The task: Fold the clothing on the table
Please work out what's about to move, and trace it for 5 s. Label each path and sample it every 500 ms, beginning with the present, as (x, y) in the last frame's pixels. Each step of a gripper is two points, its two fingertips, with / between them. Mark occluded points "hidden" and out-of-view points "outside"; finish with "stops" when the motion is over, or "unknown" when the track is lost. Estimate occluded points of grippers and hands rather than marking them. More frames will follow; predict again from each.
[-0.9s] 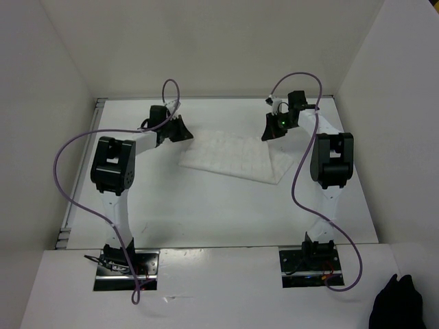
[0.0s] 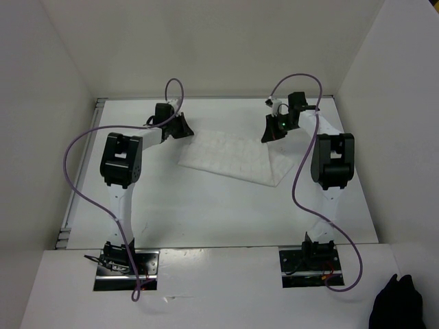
white skirt: (235, 157) (239, 150) (239, 149) (238, 148) (238, 148) (238, 148) (238, 149) (236, 149) (235, 149) (234, 149) (240, 149)
robot's left gripper: (193, 133)/(193, 133) (191, 132)/(191, 132) (190, 132)/(192, 132) (205, 114)/(216, 115) (206, 133)/(215, 135) (205, 135)/(210, 136) (198, 129)/(209, 131) (193, 135)/(204, 136) (193, 137)/(204, 138) (192, 137)/(204, 138) (177, 145)/(188, 144)
robot's right gripper: (262, 141)/(262, 141) (267, 131)/(267, 131) (276, 142)/(280, 143) (272, 135)/(284, 135) (271, 146)/(281, 146) (275, 149)/(293, 150) (282, 156)/(299, 160) (273, 151)/(285, 157) (282, 151)/(287, 162) (269, 153)/(276, 163) (282, 160)/(282, 160)

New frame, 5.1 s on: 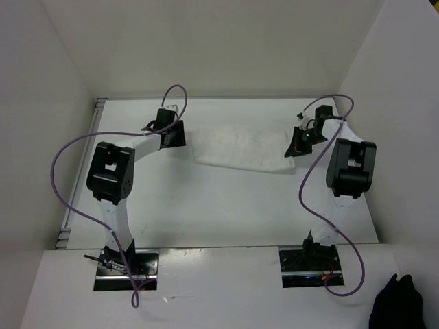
white skirt: (243, 149) (240, 140) (238, 139) (238, 142) (237, 143) (235, 143) (231, 141) stops
robot's left gripper: (175, 144)/(186, 143) (209, 153)/(219, 153) (210, 151)/(220, 151) (210, 151)/(220, 151) (200, 153)/(210, 152) (195, 155)/(205, 153) (210, 128)/(213, 128) (233, 150)/(233, 150) (223, 159)/(224, 159) (229, 148)/(231, 148) (222, 155)/(228, 155)
robot's right gripper: (286, 156)/(286, 156) (257, 122)/(257, 122) (224, 139)/(224, 139) (231, 144)/(231, 144) (230, 145)/(230, 145) (212, 157)/(226, 150) (250, 131)/(250, 131) (241, 157)/(241, 157) (243, 162)/(243, 162) (244, 151)/(244, 151) (244, 151)/(250, 153)

